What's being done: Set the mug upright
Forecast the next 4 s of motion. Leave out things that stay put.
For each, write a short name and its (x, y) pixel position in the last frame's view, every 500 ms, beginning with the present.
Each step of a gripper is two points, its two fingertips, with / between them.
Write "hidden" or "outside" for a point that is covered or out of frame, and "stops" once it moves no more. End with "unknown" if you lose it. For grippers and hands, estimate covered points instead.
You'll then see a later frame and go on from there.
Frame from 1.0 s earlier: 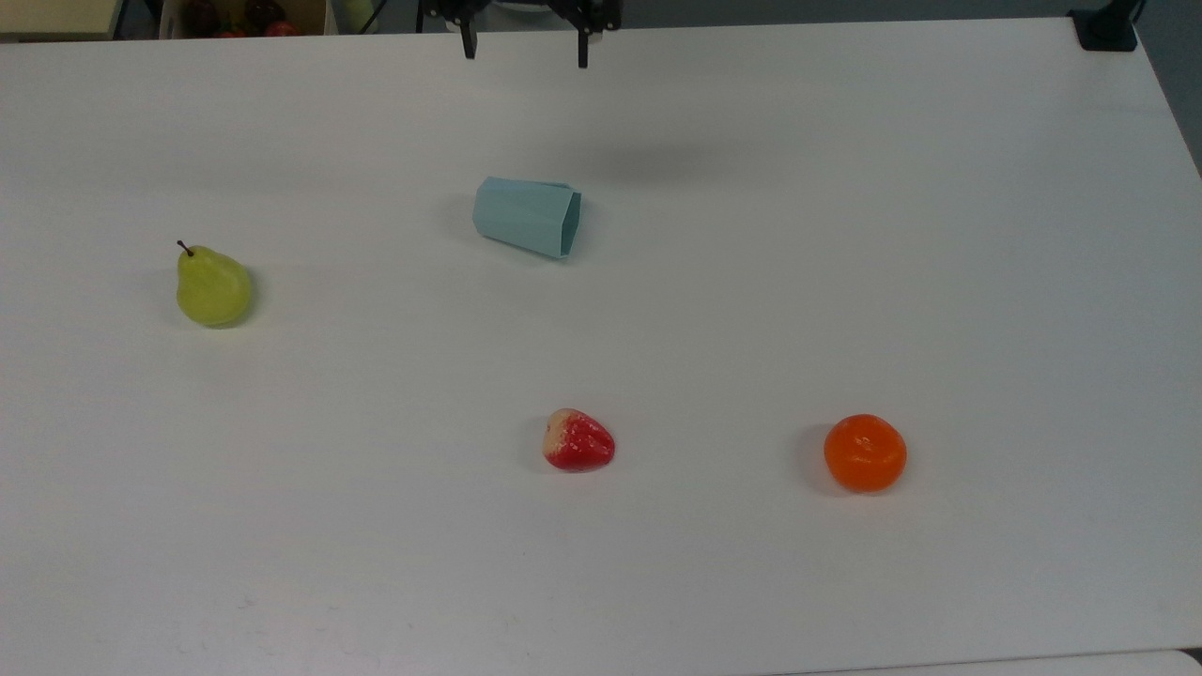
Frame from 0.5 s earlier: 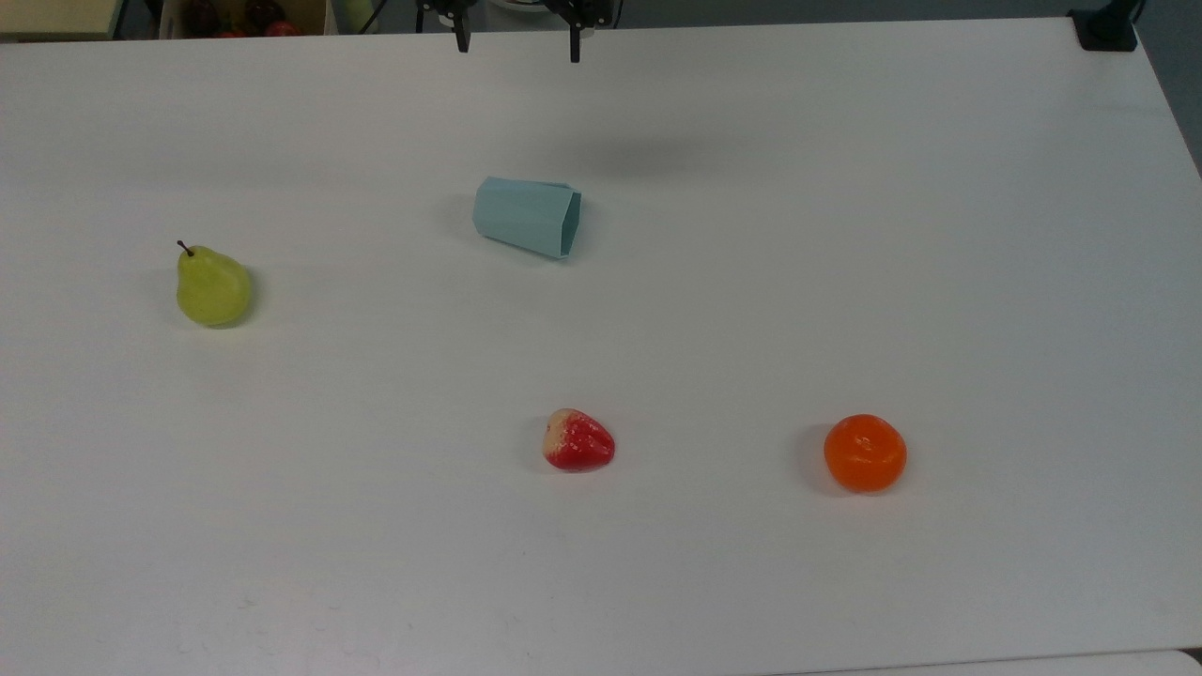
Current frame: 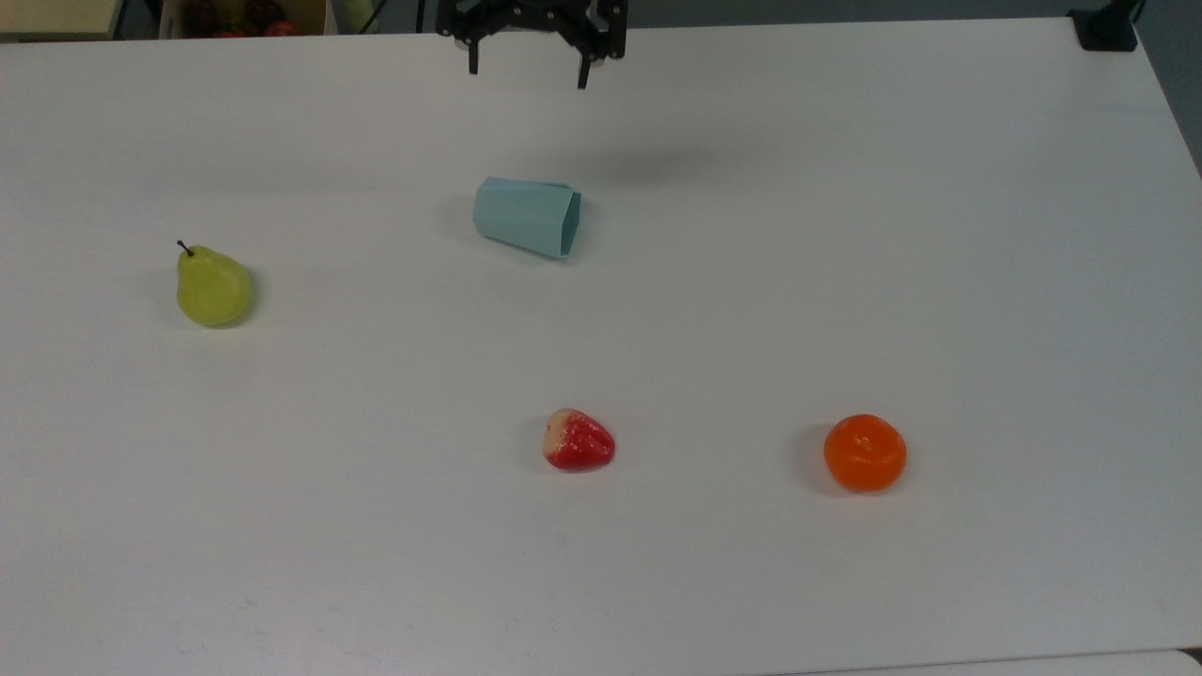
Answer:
light blue faceted mug: (528, 216) (528, 216) (528, 216) (514, 213) (505, 198) (511, 178) (571, 203) (616, 228) (616, 250)
gripper: (478, 67)/(576, 81) (521, 135)/(604, 156) (528, 190)/(594, 217) (494, 185)/(540, 209) (494, 181)/(502, 185) (484, 161)/(487, 162) (540, 194)/(544, 195) (593, 235)/(596, 234) (584, 259)/(597, 252)

